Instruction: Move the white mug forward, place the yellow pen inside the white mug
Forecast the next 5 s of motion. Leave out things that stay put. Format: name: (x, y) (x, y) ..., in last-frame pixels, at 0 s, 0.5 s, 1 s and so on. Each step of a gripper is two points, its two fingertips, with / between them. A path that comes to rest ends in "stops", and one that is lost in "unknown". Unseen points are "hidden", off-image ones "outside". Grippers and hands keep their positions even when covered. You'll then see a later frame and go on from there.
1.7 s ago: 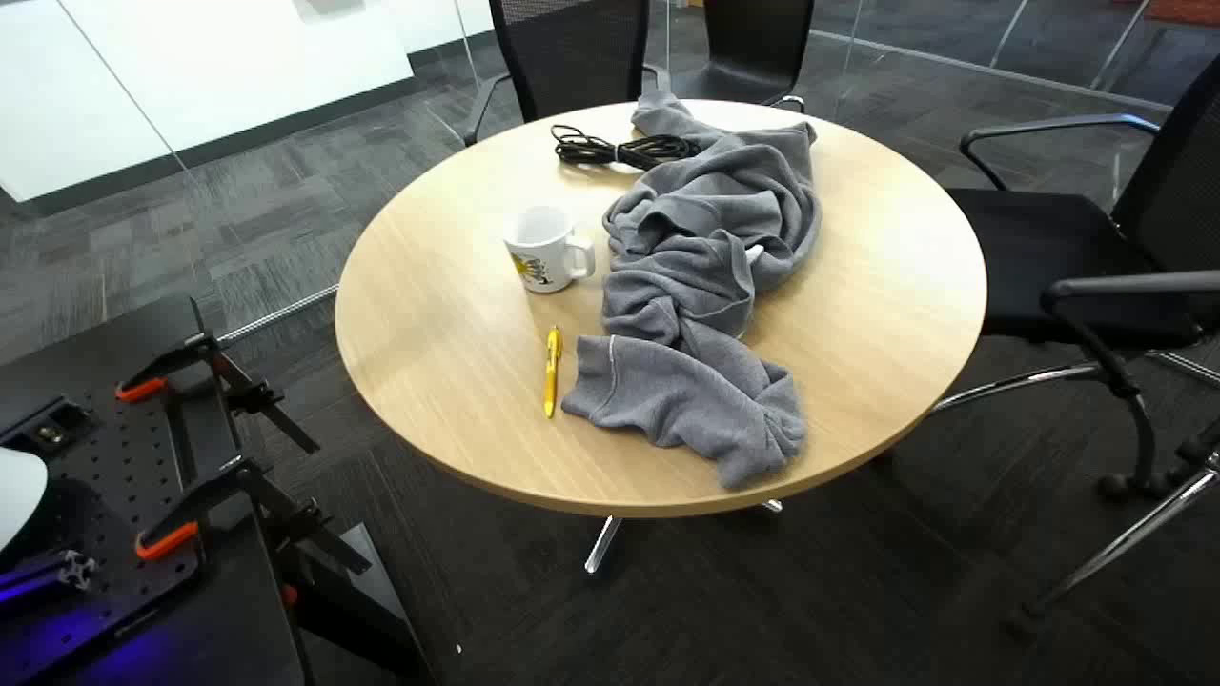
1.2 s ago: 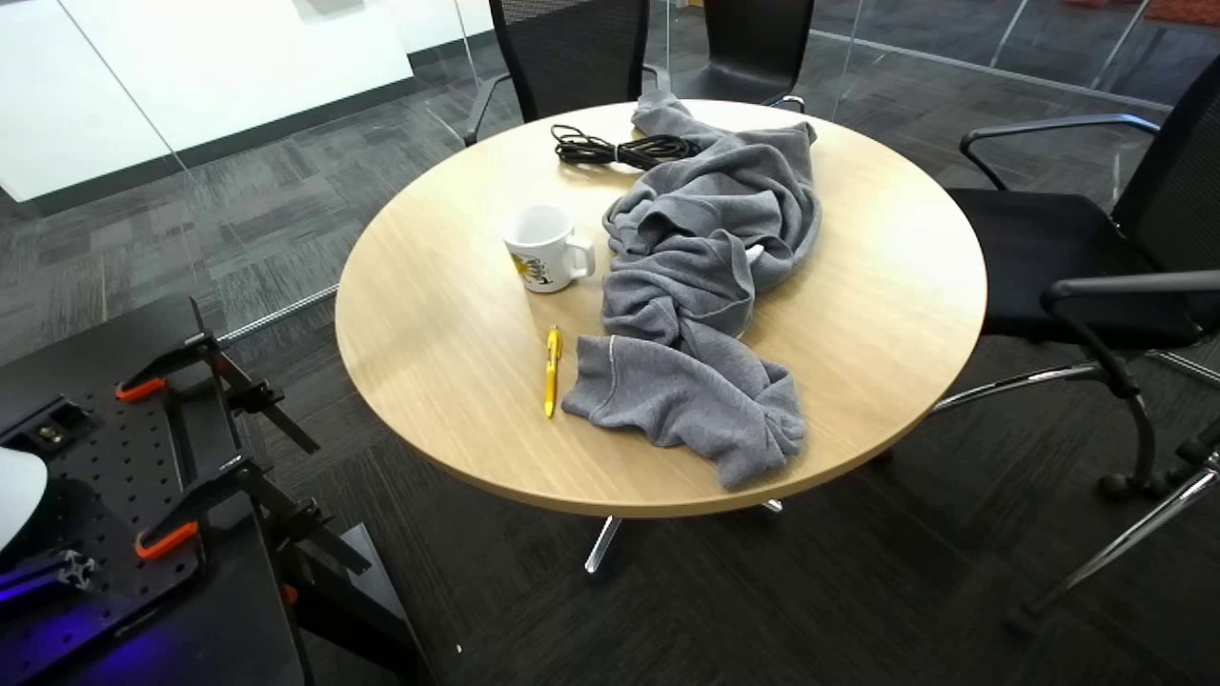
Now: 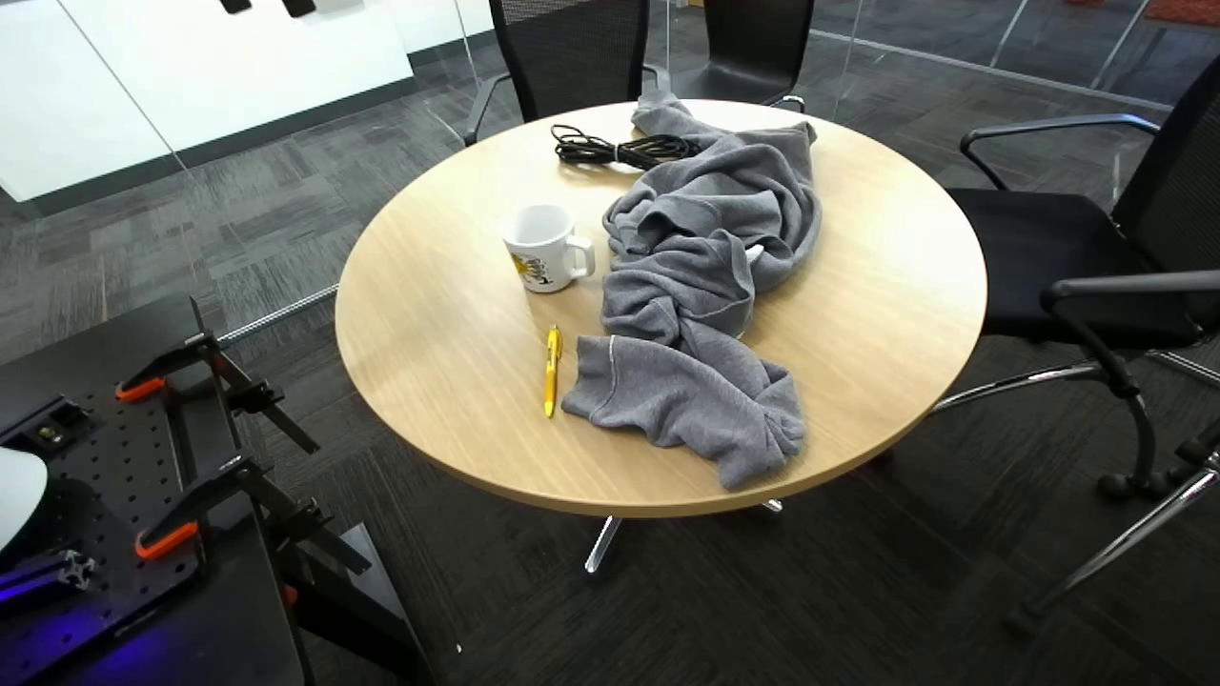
gripper: (305, 12)/(244, 10) (383, 70)/(313, 68) (426, 131)/(355, 127) (440, 146)/(370, 140) (448, 163)/(380, 158) (491, 200)/(425, 203) (514, 220)/(450, 223) (523, 234)/(462, 235) (527, 244)/(488, 244) (523, 243)/(515, 243) (520, 242)/(513, 242)

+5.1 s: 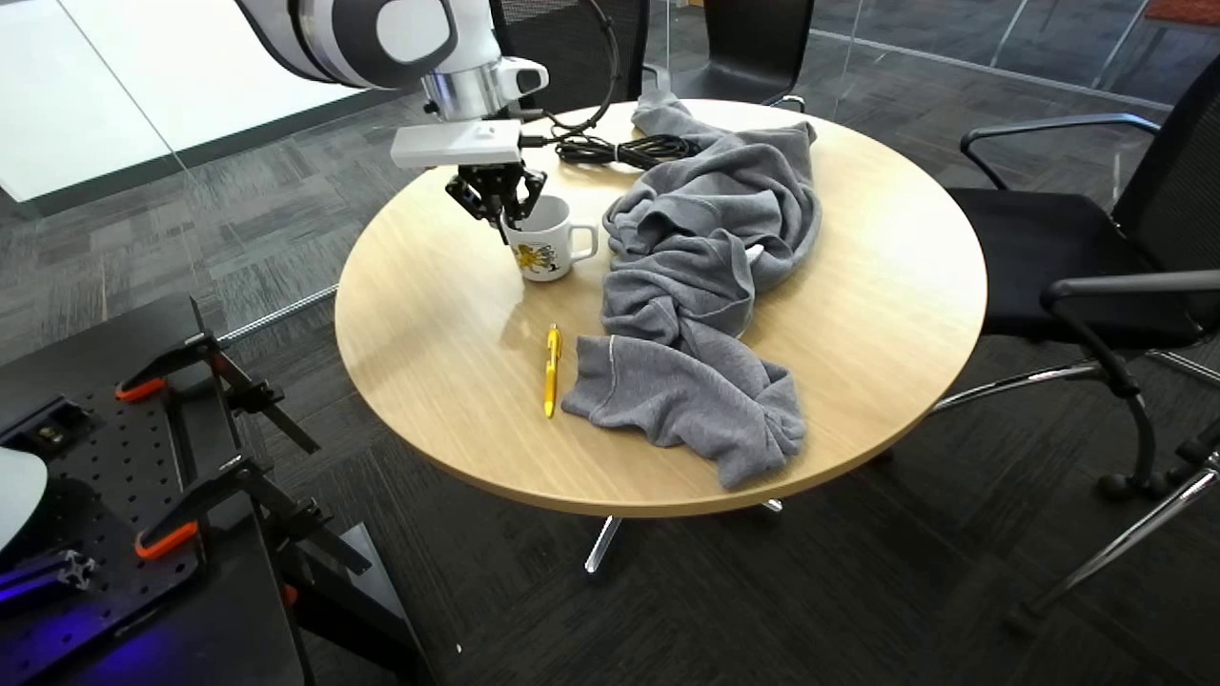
white mug: (545, 238) (508, 230) (474, 227) (457, 224) stops
gripper: (518, 241)/(511, 241) (488, 233)/(481, 234) (449, 229)/(442, 230) (431, 227)/(424, 228) (429, 226)/(422, 227) (428, 226)/(421, 228) (434, 213)/(417, 218) (435, 194)/(405, 203) (431, 150)/(377, 169) (443, 99)/(392, 115) (477, 84)/(416, 103)

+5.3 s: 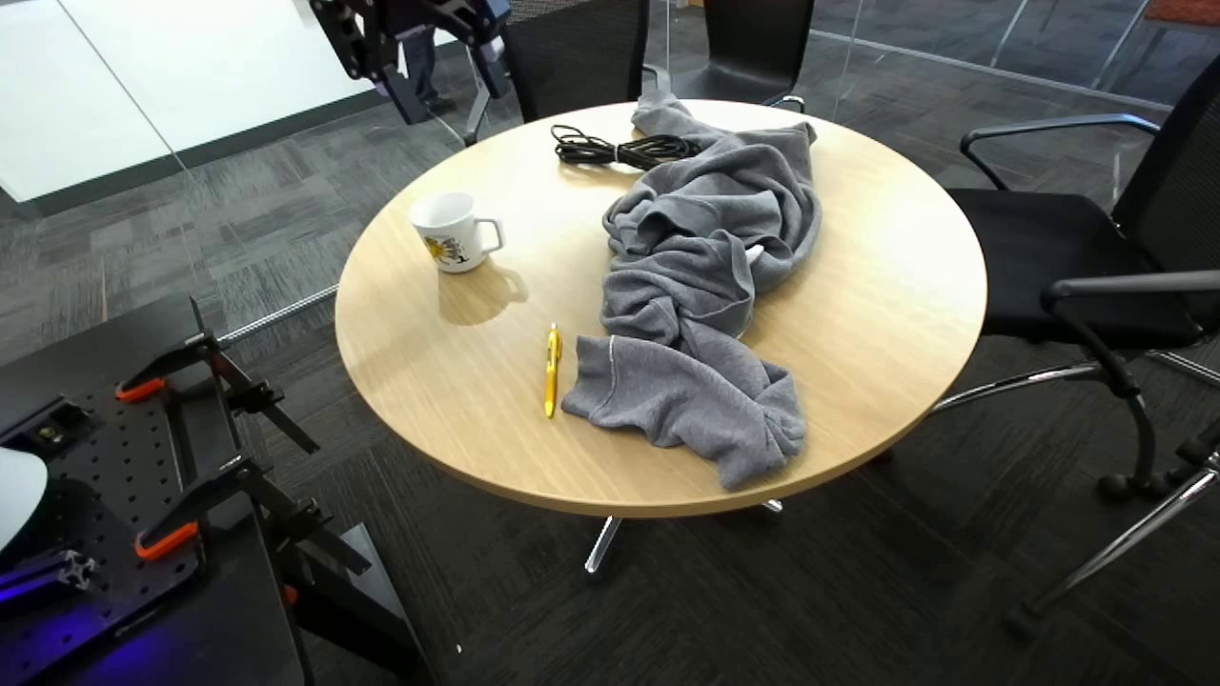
gripper: (502, 95)/(423, 119) (545, 130)/(439, 161) (565, 167)/(462, 201) (564, 203)/(472, 233) (560, 215)/(469, 241) (564, 234)/(475, 260) (571, 276)/(489, 300) (573, 298)/(498, 323) (572, 313)/(500, 336) (574, 329)/(507, 349) (566, 343)/(519, 357)

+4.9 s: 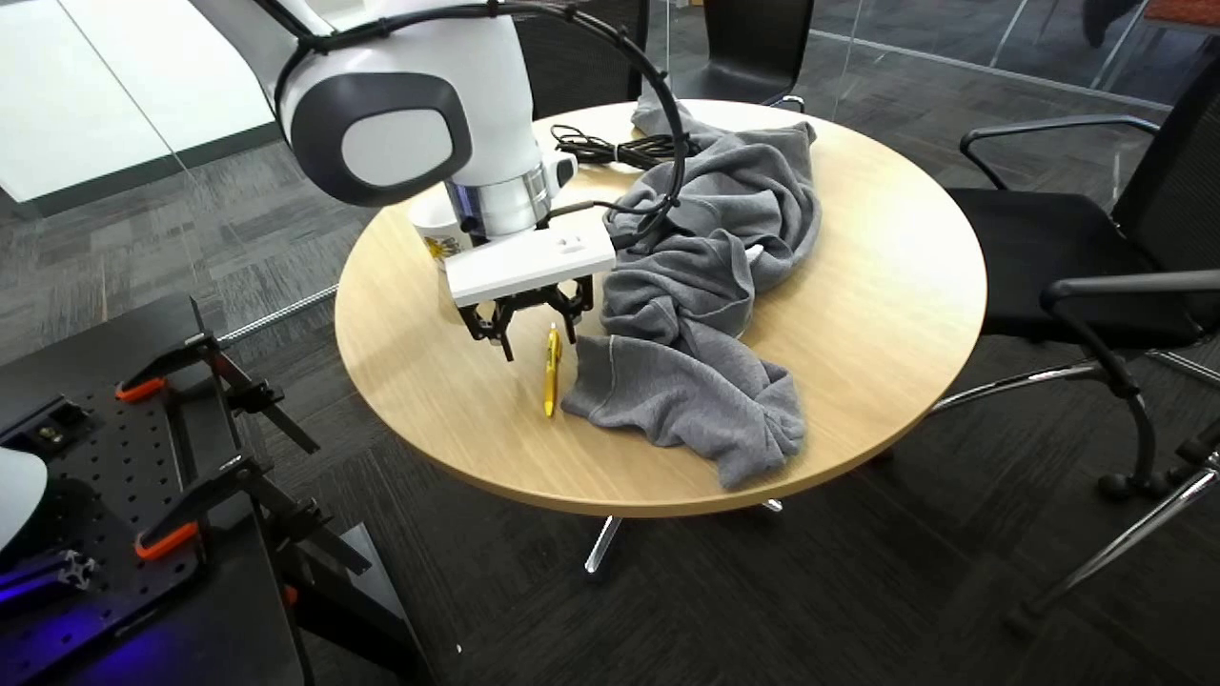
yellow pen: (553, 372) (553, 372) (553, 372) (552, 372) (553, 356) (545, 315) (524, 259) (504, 220) (487, 201) (477, 184) (468, 172)
gripper: (570, 338)/(512, 356) (553, 351)/(537, 356) (555, 352)/(543, 355) (561, 357)/(535, 364) (556, 354)/(544, 358) (554, 296)/(542, 300) (531, 241)/(519, 245) (512, 214)/(500, 217) (495, 196)/(483, 198) (488, 176)/(477, 179) (474, 163)/(464, 166)

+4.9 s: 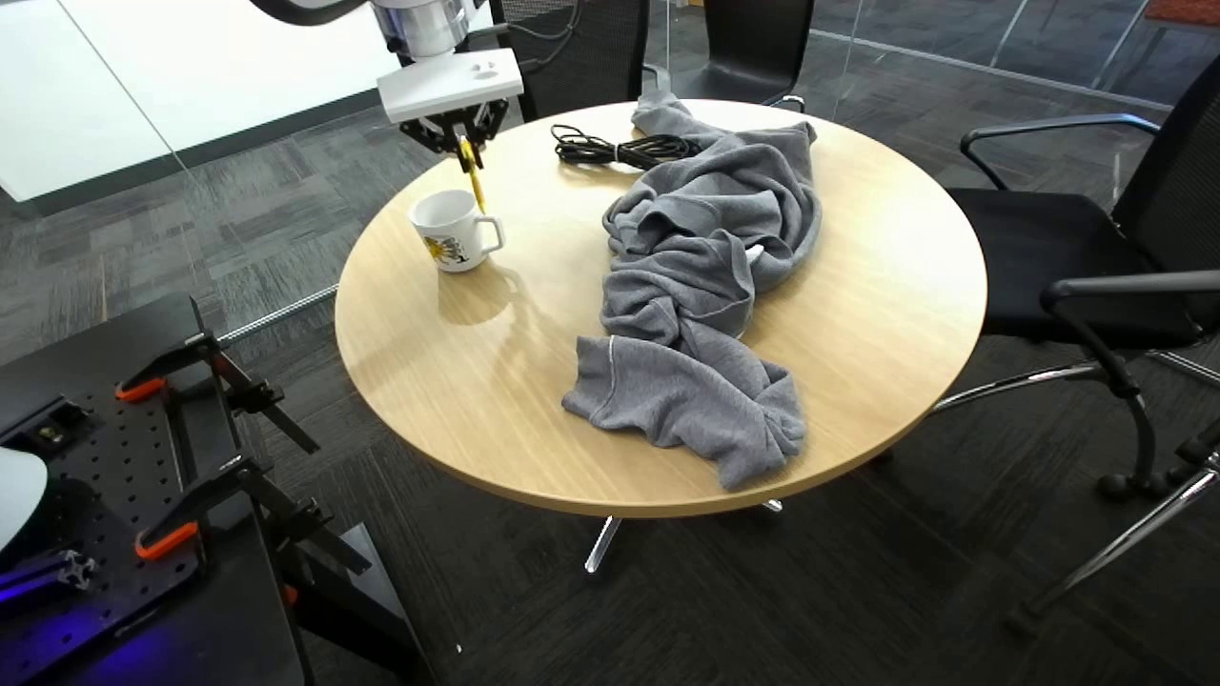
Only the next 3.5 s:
yellow pen: (471, 175) (462, 165) (452, 168) (439, 178) (429, 191) (438, 197) (448, 201) (433, 208)
gripper: (479, 166)/(468, 169) (466, 154)/(456, 158) (456, 152)/(446, 156) (433, 162)/(423, 167) (419, 170)/(409, 175) (415, 171)/(396, 181) (425, 157)/(377, 182) (408, 128)/(354, 161)

